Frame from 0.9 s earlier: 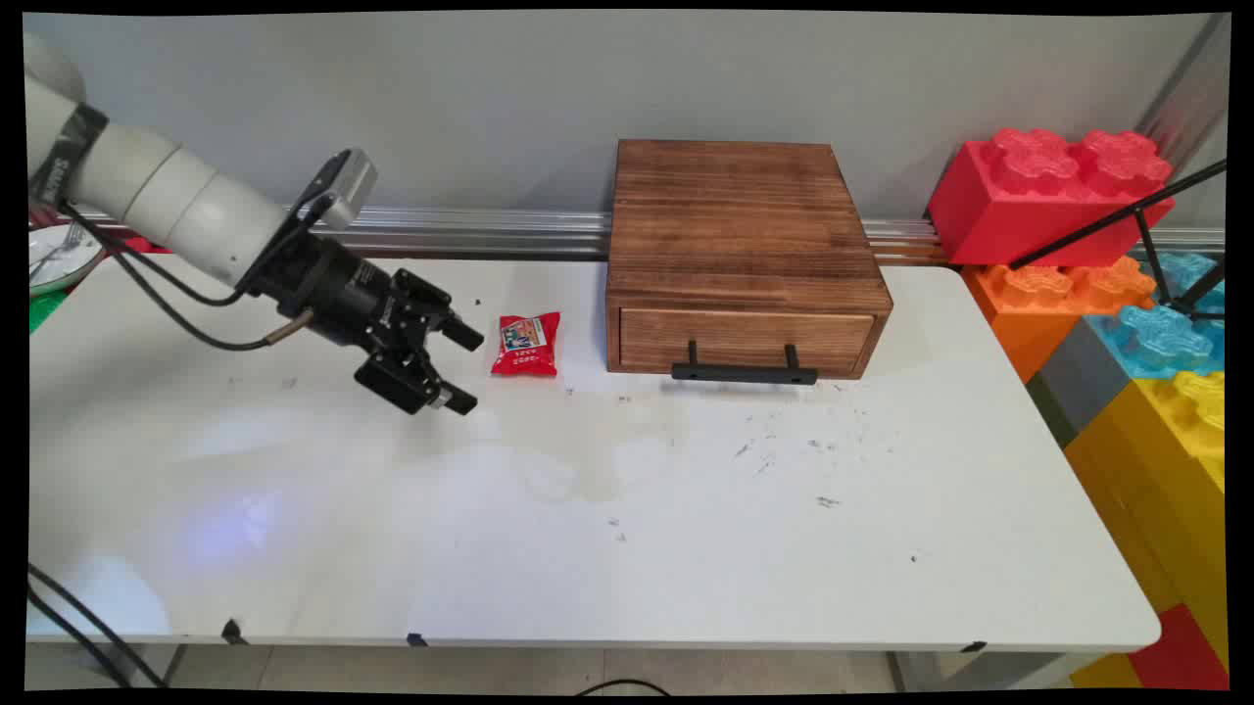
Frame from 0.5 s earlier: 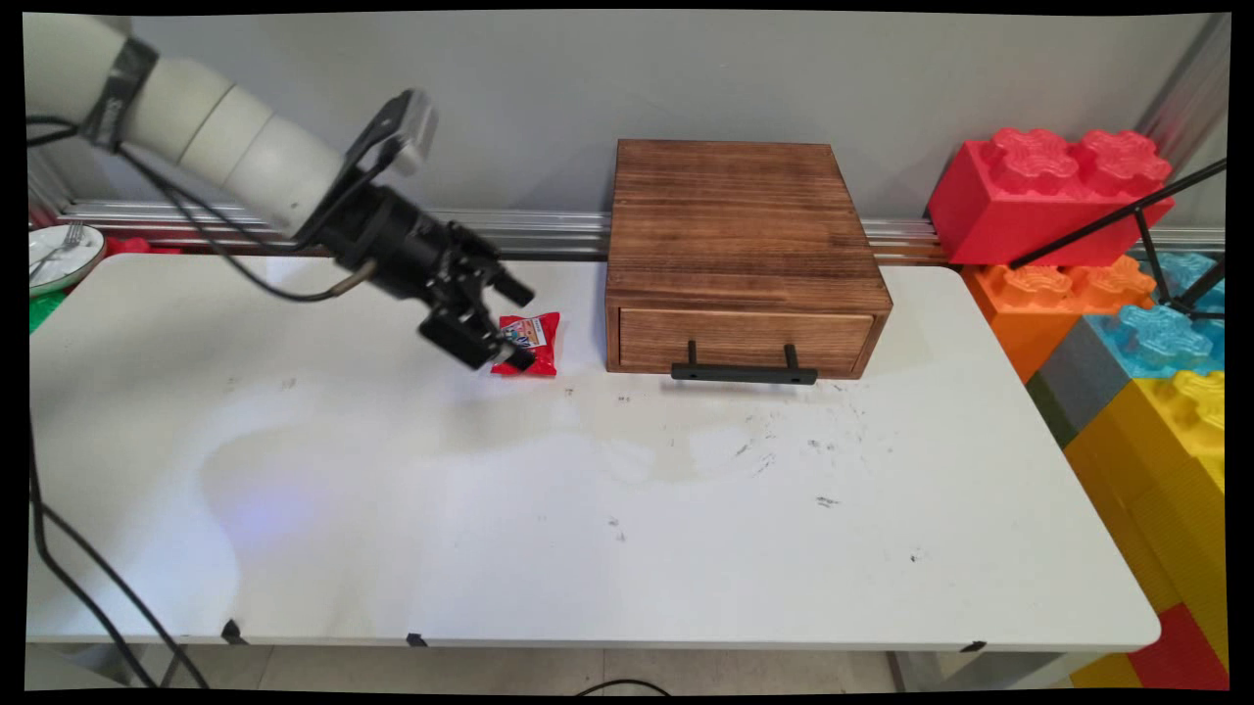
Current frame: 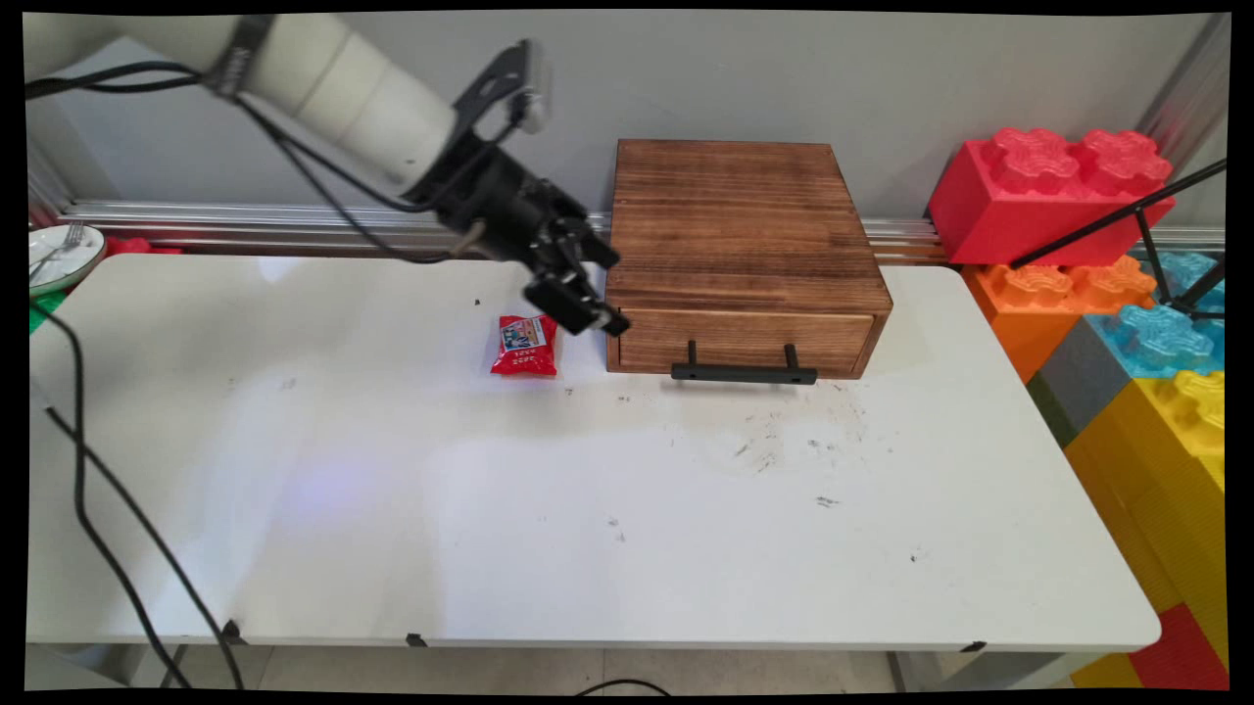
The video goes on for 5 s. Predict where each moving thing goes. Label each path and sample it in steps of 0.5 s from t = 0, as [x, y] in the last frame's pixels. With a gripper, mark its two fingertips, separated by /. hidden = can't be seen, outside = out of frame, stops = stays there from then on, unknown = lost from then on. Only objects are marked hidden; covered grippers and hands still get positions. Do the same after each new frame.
wooden drawer with black handle: [743, 329] [743, 329] [743, 329] [743, 329] [743, 329] [743, 329] [743, 330] [745, 336] [747, 349] [750, 363] [752, 379]
black two-finger gripper: [613, 259]/[623, 325] [666, 283]/[675, 349] [719, 307]/[727, 373] [739, 330]/[748, 397] [744, 345]/[753, 411] [744, 359]/[752, 424] [743, 370]/[753, 435] [749, 384]/[760, 450] [751, 409]/[763, 480] [754, 437]/[767, 512] [754, 467]/[768, 547]

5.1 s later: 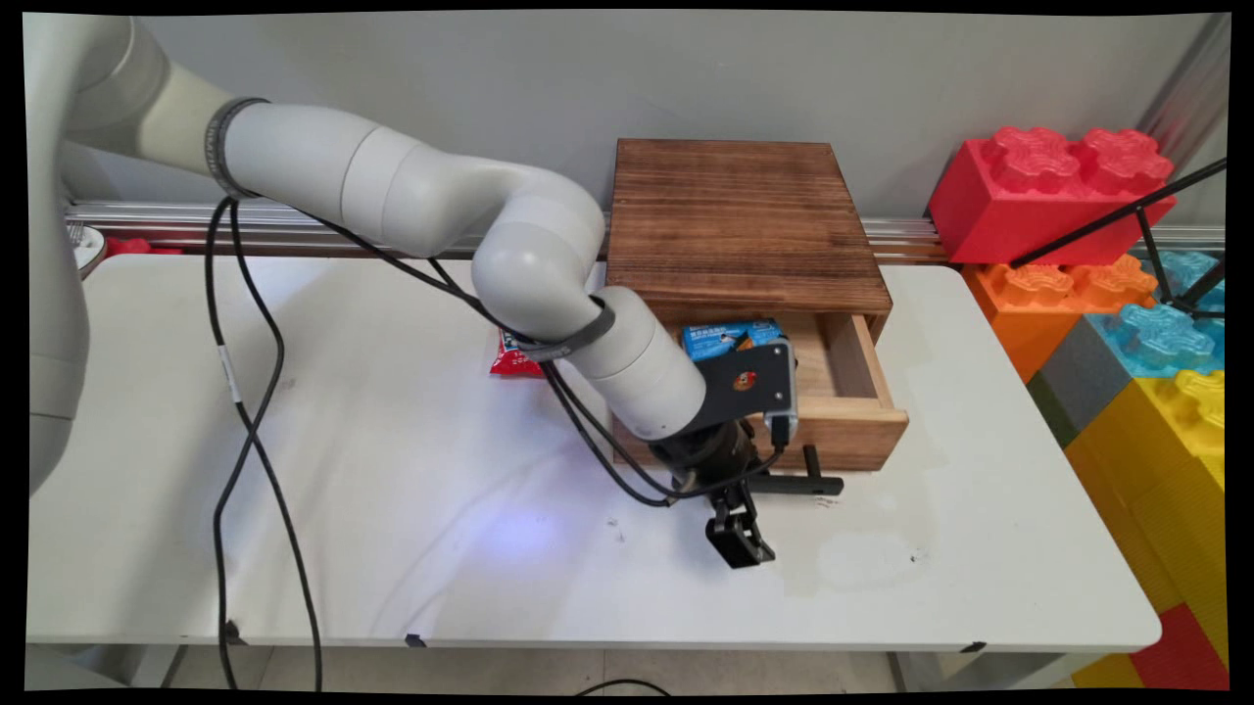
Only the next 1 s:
wooden drawer with black handle: [752, 384] [756, 399] [758, 411]
blue snack box: [733, 347] [735, 365] [738, 379]
black two-finger gripper: [754, 476]/[768, 556] [756, 503]/[770, 587] [759, 528]/[773, 613]

